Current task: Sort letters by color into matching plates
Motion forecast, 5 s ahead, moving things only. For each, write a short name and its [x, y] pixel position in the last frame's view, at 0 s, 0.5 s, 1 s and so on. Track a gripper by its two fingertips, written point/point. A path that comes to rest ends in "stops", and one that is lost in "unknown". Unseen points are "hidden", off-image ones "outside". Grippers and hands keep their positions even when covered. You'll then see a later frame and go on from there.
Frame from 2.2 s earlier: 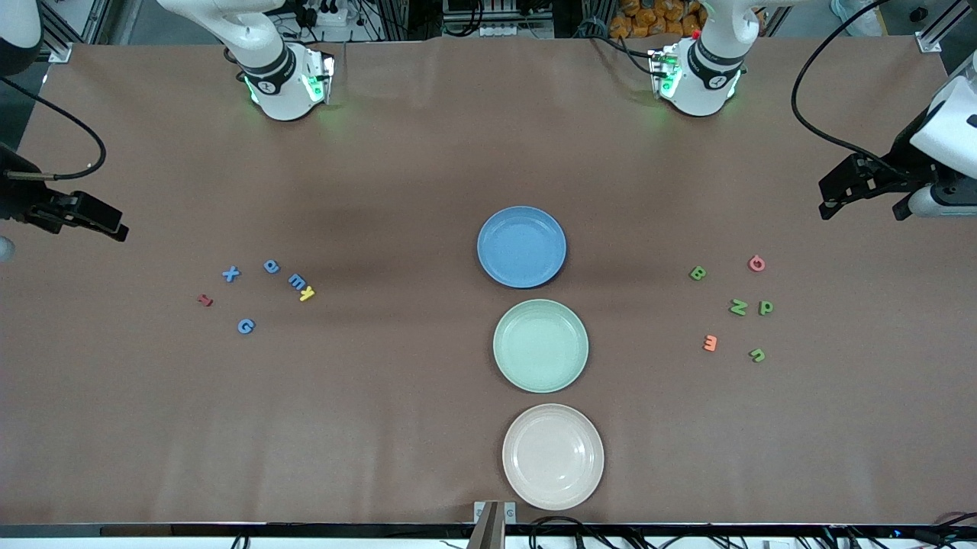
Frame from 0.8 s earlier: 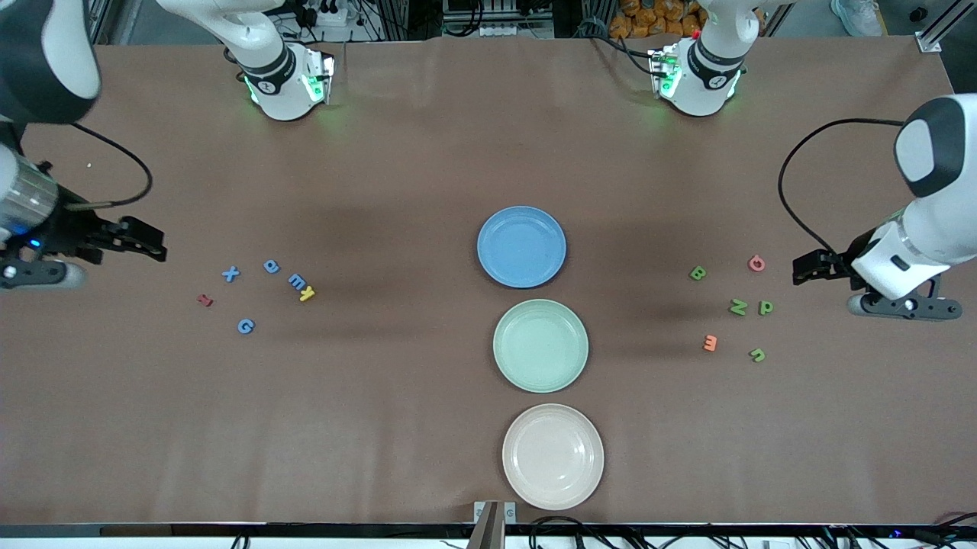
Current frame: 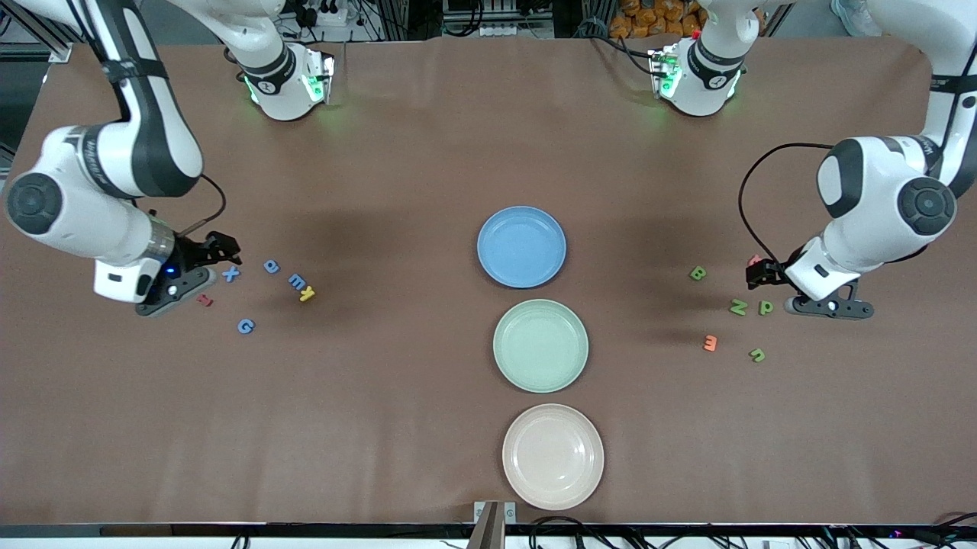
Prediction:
robot's left gripper: [752, 286]/[797, 290] [747, 281]/[789, 288] [737, 286]/[777, 297] [731, 290]/[767, 303] [728, 292]/[761, 305] [726, 298]/[757, 309] [725, 302]/[754, 313] [727, 304]/[749, 313] [725, 309]/[739, 314] [702, 323]/[717, 328] [656, 334]/[672, 340]
robot's right gripper: [195, 285]/[235, 261] [240, 287]/[274, 261] [246, 287]/[274, 256] [248, 288]/[273, 257] [252, 291]/[276, 261] [251, 290]/[274, 259] [253, 287]/[276, 257] [255, 287]/[276, 257] [257, 286]/[278, 257] [261, 285]/[276, 264] [264, 282]/[275, 266]

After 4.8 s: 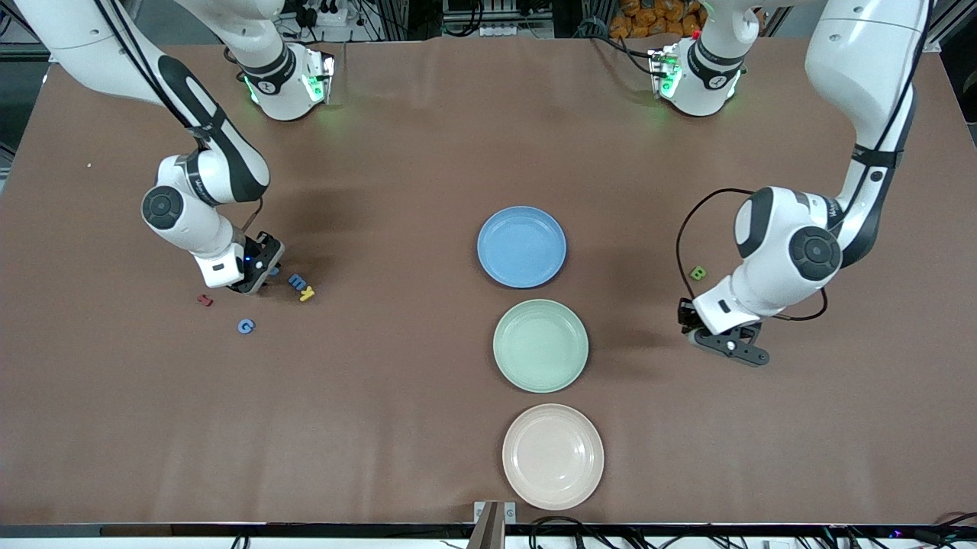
blue letter g: [273, 270] [272, 272] [271, 273] [270, 274] hidden hidden hidden hidden hidden [519, 252] [520, 253]
robot's left gripper: [684, 330]/[699, 336] [629, 341]/[645, 348] [563, 336]/[578, 341] [536, 327]/[556, 330] [573, 338]/[618, 344] [664, 341]/[711, 349] [723, 355]/[768, 347] [736, 363]/[777, 350] [754, 362]/[792, 347] [749, 365]/[785, 349] [741, 365]/[776, 350]
robot's right gripper: [263, 283]/[276, 265] [265, 281]/[274, 268] [266, 280]/[274, 269] [263, 284]/[270, 274] [256, 288]/[264, 279] [275, 283]/[284, 276] [360, 267]/[371, 265] [432, 247]/[443, 248] [484, 241]/[494, 244] [501, 241]/[516, 246] [462, 249]/[497, 265]

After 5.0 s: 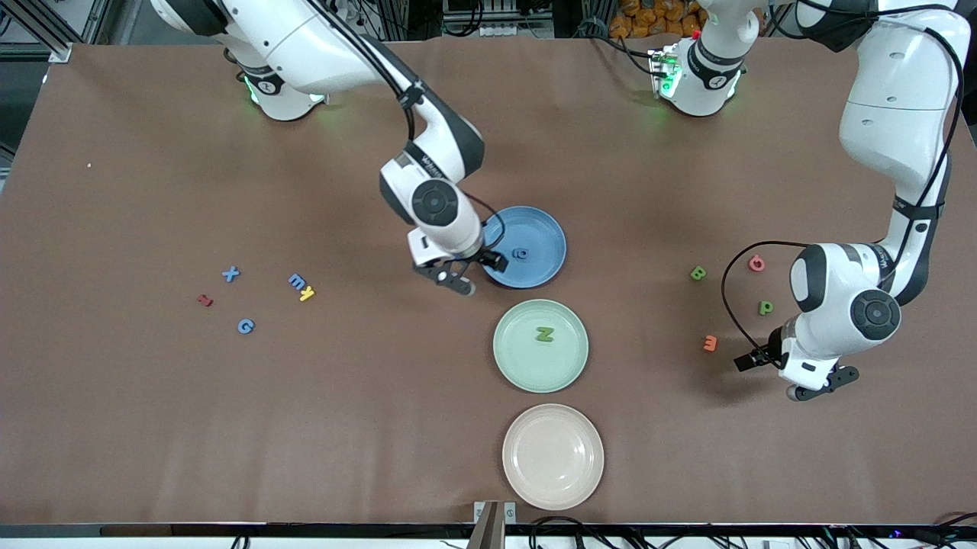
robot's left gripper: [741, 365]/[776, 350] [743, 360]/[777, 345] [745, 358]/[767, 349] [748, 358]/[758, 354] [716, 362]/[726, 359] [634, 354]/[646, 353] [563, 327]/[575, 328] [549, 330]/[562, 331] [570, 341]/[612, 341] [687, 327]/[734, 331] [735, 309]/[778, 311]
robot's right gripper: [457, 252]/[493, 268] [360, 306]/[401, 308] [290, 318]/[327, 297] [278, 303]/[311, 278] [282, 296]/[311, 270] [279, 296]/[307, 269] [289, 291]/[304, 276] [291, 289]/[299, 281] [294, 282]/[302, 274] [342, 269]/[353, 263] [427, 245]/[438, 243]

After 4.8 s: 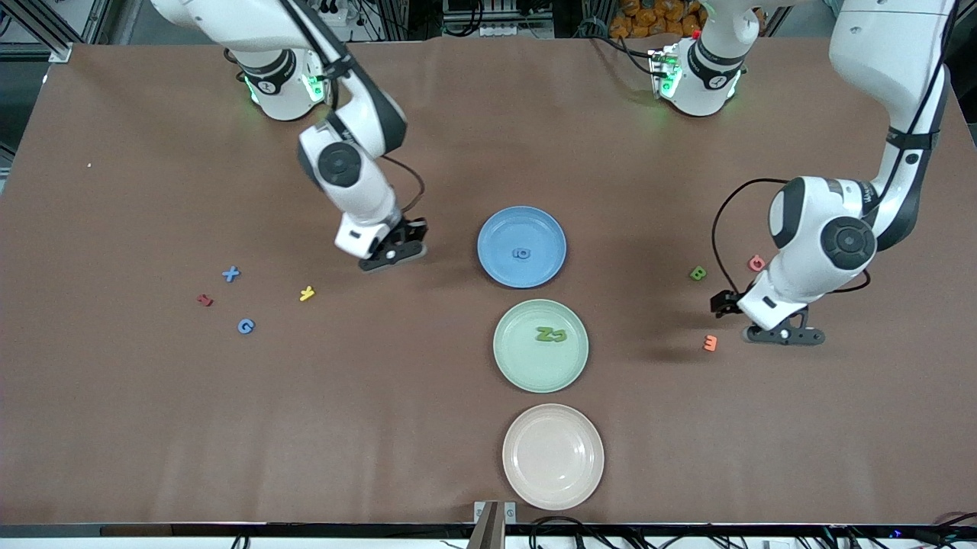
robot's left gripper: [719, 315]/[763, 317] [745, 304]/[786, 306] [748, 307]/[788, 310] [749, 307]/[784, 311] [756, 312]/[772, 314] [758, 321]/[770, 323] [743, 344]/[755, 346] [716, 348]/[729, 351] [677, 343]/[689, 345] [637, 337]/[649, 338] [602, 331]/[614, 331]
robot's right gripper: [400, 253]/[411, 249] [473, 239]/[485, 238] [501, 236]/[514, 237] [469, 242]/[503, 246] [370, 271]/[409, 284] [251, 300]/[280, 327] [203, 292]/[224, 325] [185, 289]/[211, 318] [125, 264]/[162, 284] [153, 254]/[181, 281] [173, 255]/[203, 279]

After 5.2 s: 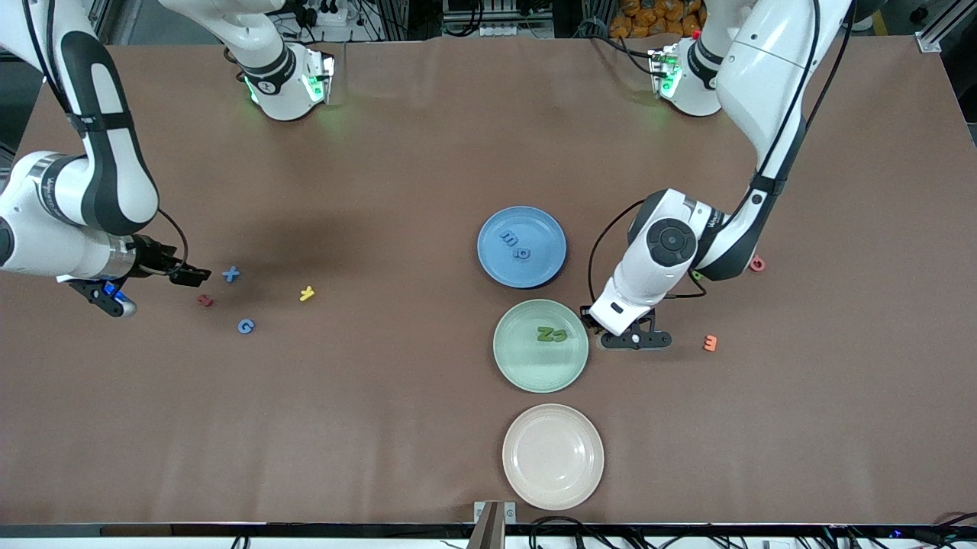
robot's left gripper: [596, 330]/[607, 330] [593, 334]/[605, 334] [591, 336]/[603, 336] [565, 336]/[577, 336] [549, 347]/[573, 346] [600, 341]/[645, 340] [668, 307]/[715, 315] [687, 289]/[729, 302] [667, 274]/[705, 290] [685, 265]/[722, 284] [679, 259]/[713, 279]
robot's right gripper: [175, 252]/[207, 273] [170, 239]/[203, 261] [174, 240]/[206, 261] [192, 253]/[221, 274] [212, 257]/[239, 278] [220, 258]/[245, 277] [226, 262]/[241, 275] [217, 264]/[232, 276] [218, 266]/[231, 277] [221, 270]/[229, 276] [251, 288]/[261, 291]

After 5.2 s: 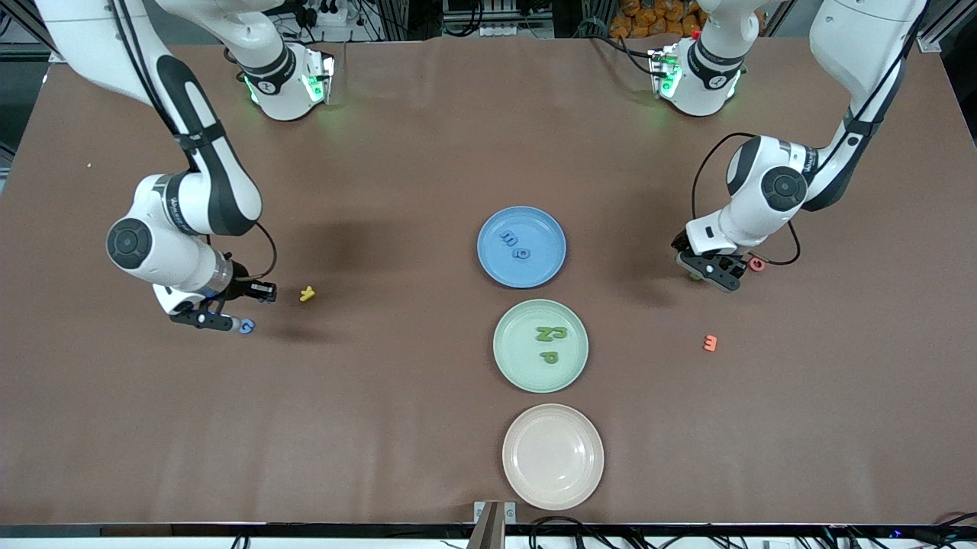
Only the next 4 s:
green letter B: [698, 273] [698, 273] hidden [699, 290] [704, 305] hidden hidden hidden hidden
robot's left gripper: [678, 258]/[712, 278] [678, 260]/[708, 278] [692, 272]/[705, 279] [699, 284]/[709, 290] [685, 308]/[697, 314] [637, 307]/[650, 313] [585, 319]/[598, 325] [558, 337]/[570, 342] [548, 339]/[575, 350]
robot's right gripper: [261, 294]/[273, 296] [320, 292]/[333, 290] [404, 268]/[416, 262] [476, 258]/[486, 250] [497, 254]/[511, 243] [473, 269]/[507, 247] [353, 330]/[395, 313] [238, 348]/[282, 339] [221, 326]/[259, 340]

